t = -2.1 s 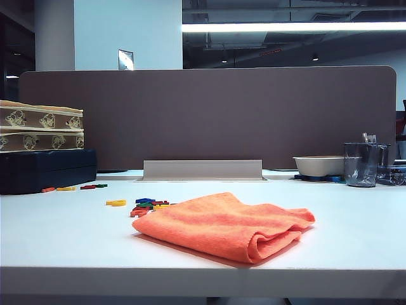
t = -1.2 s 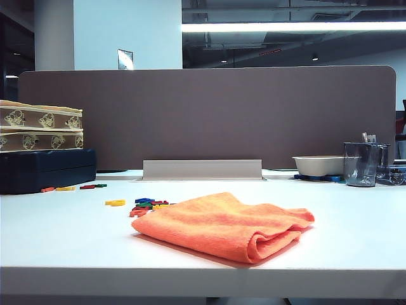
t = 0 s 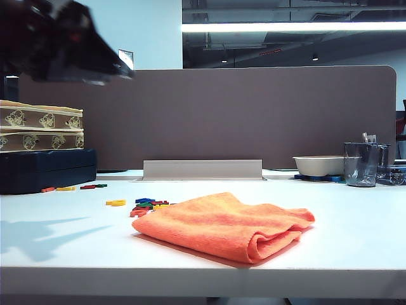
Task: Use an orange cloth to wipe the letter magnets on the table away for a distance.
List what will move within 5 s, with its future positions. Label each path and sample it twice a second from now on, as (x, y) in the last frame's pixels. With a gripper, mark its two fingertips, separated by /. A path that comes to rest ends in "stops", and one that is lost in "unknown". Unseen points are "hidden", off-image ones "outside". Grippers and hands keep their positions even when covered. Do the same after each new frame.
orange cloth: (225, 227) (225, 227) (224, 227) (222, 226) (219, 218) (189, 205) (134, 197) (78, 194) (60, 182) (82, 158) (136, 132)
yellow letter magnet: (116, 203) (116, 203) (116, 203) (116, 203) (116, 203) (114, 202) (111, 202) hidden hidden (28, 194) (28, 194)
blue letter magnet: (145, 201) (145, 201) hidden hidden hidden hidden hidden hidden hidden (46, 193) (46, 193)
orange letter magnet: (139, 213) (139, 213) (139, 213) (139, 213) (139, 213) hidden hidden hidden (8, 205) stops
yellow letter magnet: (162, 207) (162, 207) hidden hidden hidden hidden hidden hidden hidden (37, 198) (37, 198)
green letter magnet: (145, 205) (145, 205) (145, 205) (145, 205) hidden hidden hidden hidden hidden (29, 197) (29, 197)
red letter magnet: (160, 203) (160, 203) hidden hidden hidden hidden hidden hidden hidden (43, 195) (43, 195)
blue letter magnet: hidden hidden hidden (158, 212) (158, 212) hidden hidden hidden hidden (24, 202) (24, 202)
robot's left gripper: (111, 77)/(131, 73) (158, 125)/(178, 126) (208, 173)/(233, 180) (203, 213)/(232, 226) (210, 224)/(215, 227) (191, 216)/(192, 217) (134, 206)/(135, 206) (76, 199)/(77, 200) (57, 182)/(58, 182) (73, 159)/(74, 160) (144, 118)/(145, 118)

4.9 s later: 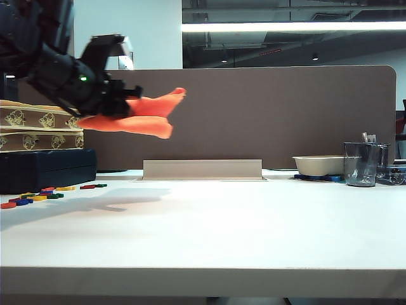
orange cloth: (135, 116) (138, 176) (103, 191) (54, 191) (127, 154) (175, 148) (214, 167) (213, 185) (211, 203) (211, 213) (211, 213)
yellow letter magnet: (37, 198) (37, 198) (37, 198) hidden (15, 199) stops
green letter magnet: (29, 197) (29, 197) (29, 197) hidden (4, 197) stops
red letter magnet: (43, 195) (43, 195) (43, 195) hidden (15, 196) stops
blue letter magnet: (24, 202) (24, 202) (24, 202) hidden (4, 202) stops
robot's left gripper: (130, 113)/(130, 113) (135, 170)/(136, 170) (101, 195)/(102, 195) (48, 193)/(49, 194) (124, 151)/(124, 151) (173, 129)/(174, 129) (203, 161)/(212, 161) (197, 141)/(214, 138) (178, 51)/(196, 43) (134, 20)/(152, 13) (85, 49)/(90, 48)

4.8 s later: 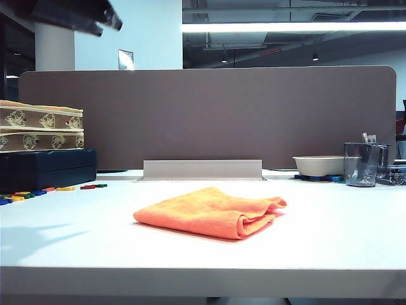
robot's left gripper: (104, 33)/(122, 28) (62, 69)/(66, 69) (30, 108)/(35, 109) (16, 131)/(22, 132) (3, 143)/(9, 144) outside outside outside outside stops

